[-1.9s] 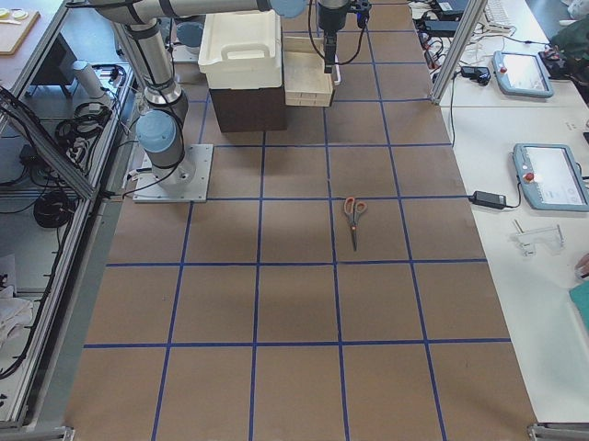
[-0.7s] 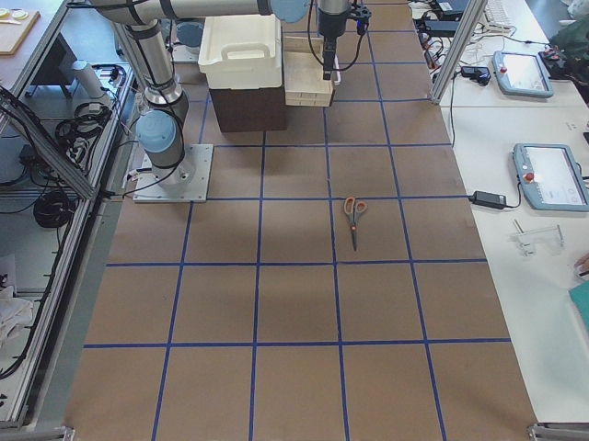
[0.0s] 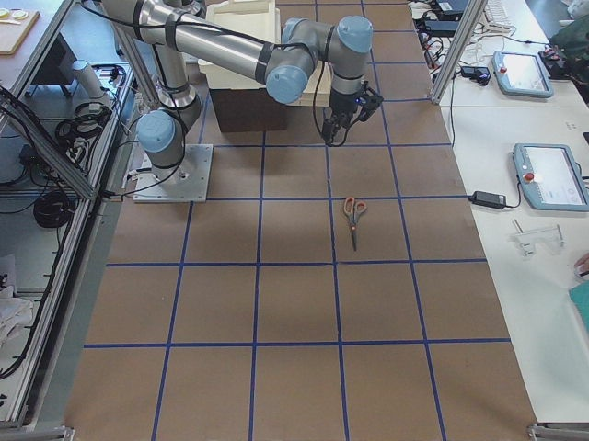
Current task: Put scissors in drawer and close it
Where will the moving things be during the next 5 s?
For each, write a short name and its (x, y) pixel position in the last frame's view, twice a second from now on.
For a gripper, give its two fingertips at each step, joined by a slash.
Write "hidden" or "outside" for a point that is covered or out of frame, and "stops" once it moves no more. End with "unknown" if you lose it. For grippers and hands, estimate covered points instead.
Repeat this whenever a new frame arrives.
orange-handled scissors: (354, 217) (354, 217) (354, 217) (354, 217) (354, 217) (354, 217) (354, 217) (354, 217) (355, 216) (356, 214) (356, 199)
robot's right gripper: (345, 128)/(330, 144) (349, 166)/(324, 172) (352, 193)/(331, 193) (360, 209)/(342, 209) (357, 215)/(339, 215) (357, 220)/(339, 221) (362, 222)/(344, 223) (362, 222)/(344, 223) (360, 222)/(344, 222) (358, 220)/(349, 221) (362, 206)/(353, 207)

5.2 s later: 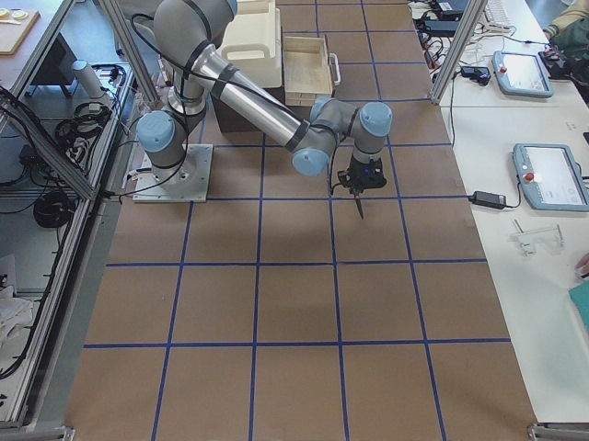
orange-handled scissors: (356, 187) (344, 134) (332, 81) (322, 69) (313, 58) (310, 59) (307, 62) (306, 64) (306, 66) stops
robot's right gripper: (360, 190)/(351, 191) (351, 143)/(342, 143) (335, 86)/(327, 86) (323, 62)/(315, 63) (318, 59)/(310, 60) (314, 62)/(306, 62) (313, 65)/(305, 65) (309, 68)/(301, 68) (308, 70)/(301, 70) (310, 67)/(301, 67) (319, 58)/(306, 58)

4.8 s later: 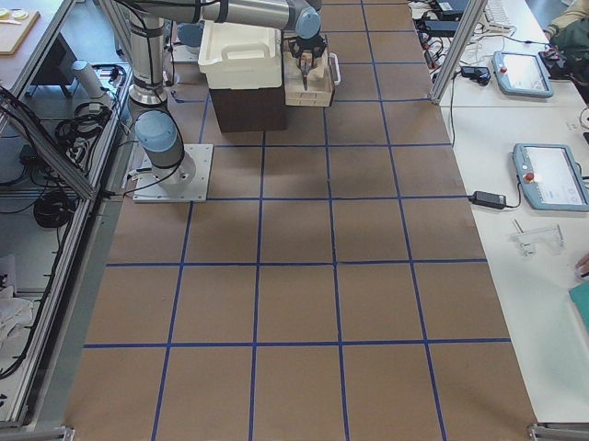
robot's left gripper: outside outside outside outside outside/(348, 8) (353, 30)/(358, 43) (351, 55)/(359, 67) (341, 61)/(349, 74) (335, 59)/(342, 73) (331, 57)/(338, 72) (327, 55)/(333, 70)
robot's right gripper: (312, 65)/(301, 65) (329, 51)/(317, 52) (341, 62)/(328, 66) (346, 81)/(334, 90) (343, 80)/(335, 95) (344, 70)/(339, 89) (339, 58)/(337, 77) (336, 59)/(334, 77) (327, 63)/(325, 80) (324, 63)/(322, 80) (325, 58)/(324, 76)

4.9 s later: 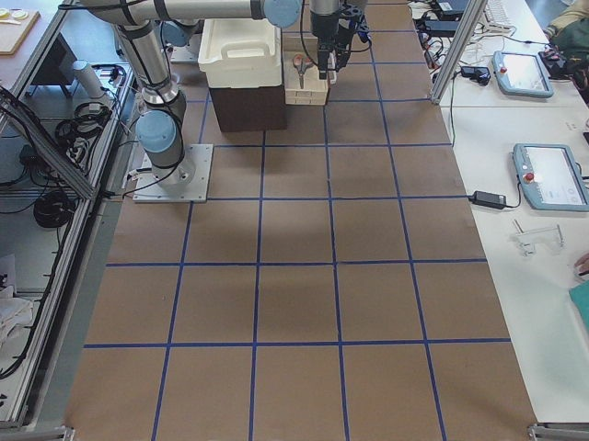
orange-handled scissors: (302, 67) (296, 67) (290, 68) hidden hidden hidden hidden hidden hidden hidden hidden
wooden drawer with white handle: (304, 71) (298, 71) (292, 71) (286, 71) (279, 71) (274, 71) (270, 71) (267, 71) stops
robot's left gripper: (327, 55)/(334, 70) (323, 54)/(329, 69) (317, 52)/(323, 68) (310, 51)/(316, 67) (304, 53)/(309, 70) (299, 53)/(304, 70) (293, 53)/(298, 70) (289, 51)/(294, 69) (286, 49)/(290, 67) (302, 51)/(308, 67) (330, 22)/(337, 35)

